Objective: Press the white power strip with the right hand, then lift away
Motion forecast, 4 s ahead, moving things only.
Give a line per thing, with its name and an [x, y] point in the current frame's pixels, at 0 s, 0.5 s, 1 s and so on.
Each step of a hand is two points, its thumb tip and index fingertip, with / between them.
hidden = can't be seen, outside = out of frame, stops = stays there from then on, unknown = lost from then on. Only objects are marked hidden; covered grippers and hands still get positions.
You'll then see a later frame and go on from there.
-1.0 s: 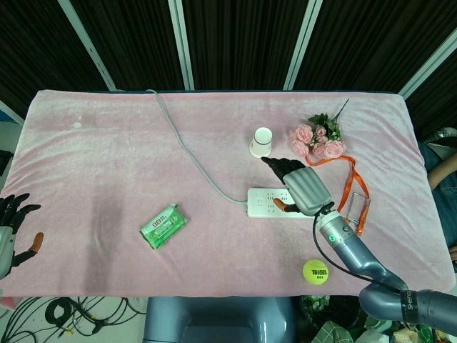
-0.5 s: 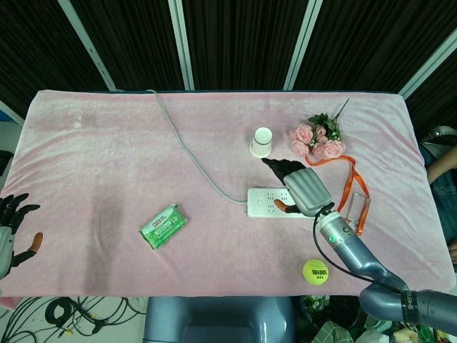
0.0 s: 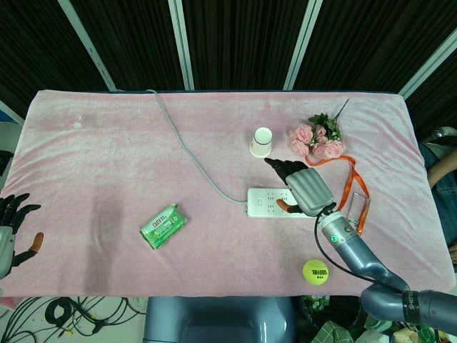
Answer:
right robot hand: [277, 200]/[265, 159] [287, 198]/[271, 167] [287, 209]/[271, 190] [278, 215]/[263, 199] [274, 217]/[259, 202] [273, 218]/[258, 203] [273, 217]/[259, 202] [276, 216]/[261, 200] [289, 191]/[278, 156]

